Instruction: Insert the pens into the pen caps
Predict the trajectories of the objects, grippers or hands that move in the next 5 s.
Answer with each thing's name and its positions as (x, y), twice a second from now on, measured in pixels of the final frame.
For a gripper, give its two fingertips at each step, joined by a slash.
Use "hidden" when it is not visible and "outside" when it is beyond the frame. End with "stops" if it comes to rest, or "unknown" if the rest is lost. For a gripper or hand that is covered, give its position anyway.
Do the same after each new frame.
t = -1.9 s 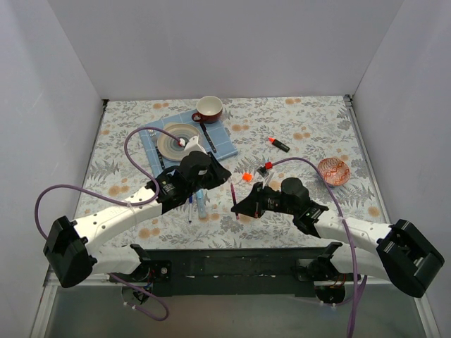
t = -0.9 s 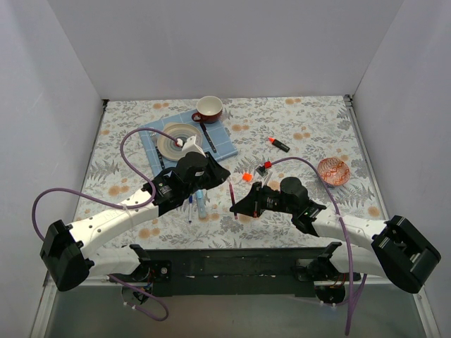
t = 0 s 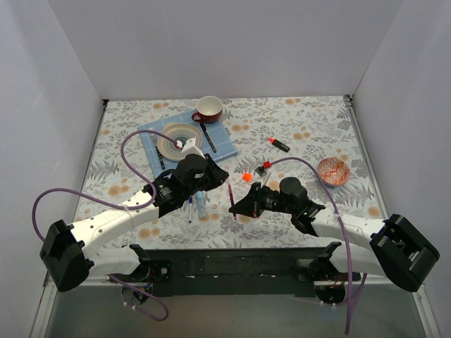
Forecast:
thin red pen: (232, 201) (231, 202) (230, 204) (230, 204) (230, 204) (229, 204) (229, 204) (229, 202) (231, 197) (237, 194) (241, 197)
translucent pink pen cap: (228, 177) (227, 178) (227, 177) (226, 177) (225, 177) (225, 180) (225, 183) (226, 183) (229, 178) (235, 175) (238, 178)
robot's left gripper: (224, 175)/(228, 173) (223, 175)/(226, 174) (222, 175)/(226, 173) (222, 174)/(225, 173) (222, 174)/(225, 173) (222, 176)/(225, 175) (223, 179)/(226, 178) (223, 181)/(227, 180) (223, 181)/(233, 179) (224, 176)/(240, 179) (232, 167)/(244, 172)
robot's right gripper: (230, 208)/(230, 208) (229, 208)/(229, 208) (228, 211)/(228, 211) (228, 211)/(228, 211) (227, 211)/(227, 211) (227, 211)/(227, 211) (227, 211)/(227, 211) (225, 208)/(225, 208) (228, 204)/(228, 204) (234, 200)/(234, 200) (238, 203)/(238, 203)

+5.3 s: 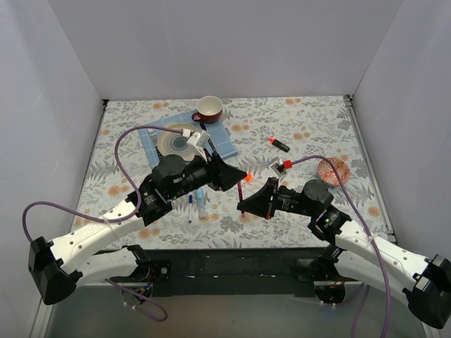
thin red pen: (241, 198) (241, 199) (238, 189) (239, 186) (238, 192) (227, 198) (219, 207) stops
translucent pink pen cap: (239, 180) (239, 180) (235, 170) (233, 168) (235, 174) (226, 183) (218, 194) stops
robot's left gripper: (239, 169)/(247, 172) (242, 170)/(244, 171) (238, 163)/(240, 164) (235, 162)/(237, 162) (235, 165)/(238, 165) (225, 176)/(228, 175) (216, 187)/(220, 186) (205, 167)/(229, 166) (202, 165)/(226, 169) (200, 165)/(224, 170) (200, 163)/(224, 166)
robot's right gripper: (238, 204)/(238, 204) (238, 206)/(238, 206) (236, 196)/(236, 196) (237, 192)/(237, 192) (249, 203)/(252, 197) (258, 212)/(266, 203) (261, 201)/(271, 194) (262, 155)/(278, 151) (269, 146)/(281, 140) (278, 146)/(286, 141) (281, 150)/(285, 148)

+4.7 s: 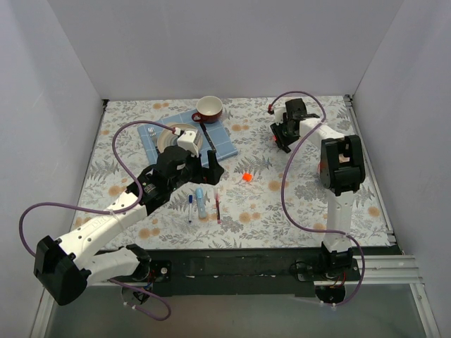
black highlighter with orange tip: (281, 144) (274, 164) (257, 181) (251, 180) (250, 188) (251, 194) (252, 195) (261, 186) (275, 179) (286, 177) (288, 178)
robot's left gripper: (199, 164)/(223, 169) (209, 167)/(229, 165) (230, 172)/(244, 168) (239, 174)/(251, 172) (250, 182)/(253, 182) (255, 186)/(256, 187) (256, 186)/(256, 188) (247, 175)/(256, 182) (223, 166)/(236, 154) (232, 176)/(245, 167) (236, 181)/(248, 172)
robot's right gripper: (279, 146)/(284, 143) (277, 170)/(282, 169) (251, 182)/(255, 180) (247, 181)/(251, 179) (244, 190)/(250, 186) (244, 204)/(245, 200) (246, 205)/(246, 204) (253, 197)/(253, 197) (275, 184)/(276, 183) (279, 186)/(280, 185) (280, 186)/(282, 186)

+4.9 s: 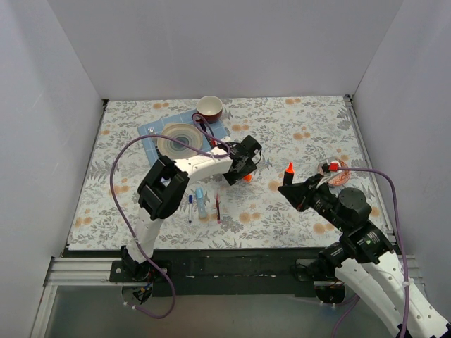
black highlighter with orange tip: (288, 178) (289, 178) (291, 177) (291, 178) (290, 179) (290, 178) (291, 178) (290, 181) (281, 188) (264, 194) (251, 193)
orange highlighter cap: (247, 177) (247, 177) (246, 179) (245, 181) hidden (238, 185) (240, 186) (239, 187) (236, 189) hidden hidden
robot's left gripper: (235, 180)/(248, 172) (239, 180)/(251, 174) (241, 181)/(248, 179) (231, 189)/(241, 189) (226, 190)/(242, 191) (233, 186)/(246, 187) (235, 185)/(244, 186) (235, 184)/(242, 185) (232, 187)/(239, 187) (238, 165)/(245, 163) (239, 167)/(246, 166)
robot's right gripper: (280, 186)/(282, 186) (282, 186)/(283, 185) (284, 186)/(285, 185) (283, 187)/(285, 186) (282, 187)/(283, 186) (282, 186)/(283, 186) (283, 186)/(284, 186) (283, 187)/(285, 186) (274, 199)/(275, 199) (258, 206)/(259, 205) (245, 200)/(246, 200)

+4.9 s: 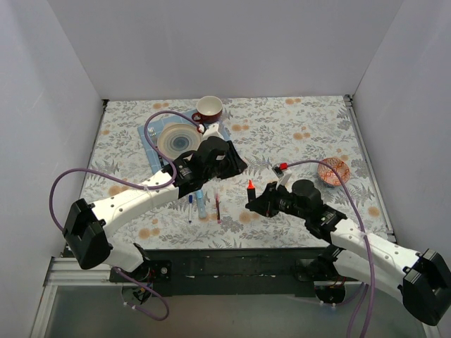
black highlighter with orange tip: (252, 194) (248, 191) (246, 189) (245, 190) (244, 190) (244, 191) (246, 185) (249, 185) (249, 193) (249, 197) (246, 197)
orange highlighter cap: hidden hidden hidden hidden hidden hidden (245, 170) (248, 171) (249, 178) (249, 183) (247, 182)
robot's left gripper: (239, 167)/(246, 165) (240, 168)/(247, 166) (242, 170)/(248, 169) (237, 171)/(244, 170) (238, 169)/(244, 167) (240, 176)/(246, 176) (241, 176)/(250, 176) (236, 174)/(251, 178) (250, 174)/(259, 183) (256, 178)/(257, 180) (255, 178)/(256, 180)
robot's right gripper: (247, 204)/(248, 203) (242, 198)/(243, 198) (241, 199)/(242, 198) (241, 199)/(242, 198) (239, 200)/(240, 199) (240, 200)/(241, 200) (241, 195)/(242, 194) (244, 191)/(244, 190) (243, 204)/(243, 203) (243, 208)/(243, 207) (240, 205)/(240, 203)

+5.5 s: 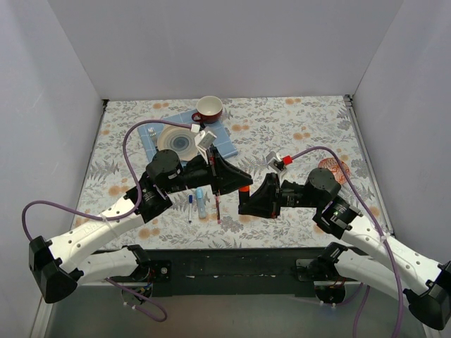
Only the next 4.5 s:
black highlighter with orange tip: (244, 197) (247, 197) (247, 196) (247, 193) (248, 185) (253, 176) (253, 167) (250, 178) (240, 194) (235, 204)
orange highlighter cap: (244, 182) (245, 182) (245, 181) (245, 178) (243, 170) (249, 161) (250, 153) (247, 164) (238, 181) (233, 192)
robot's left gripper: (252, 181)/(253, 183) (254, 180)/(255, 183) (253, 181)/(254, 183) (253, 178)/(254, 181) (252, 172)/(253, 174) (259, 163)/(260, 165) (260, 155)/(261, 157) (255, 156)/(257, 158) (241, 185)/(245, 184) (233, 193)/(237, 192)
robot's right gripper: (239, 207)/(239, 206) (242, 206)/(242, 204) (243, 205)/(243, 204) (244, 203)/(243, 202) (246, 195)/(245, 194) (250, 186)/(250, 185) (249, 178)/(249, 177) (251, 182)/(251, 177) (268, 197)/(275, 182) (265, 195)/(274, 184)

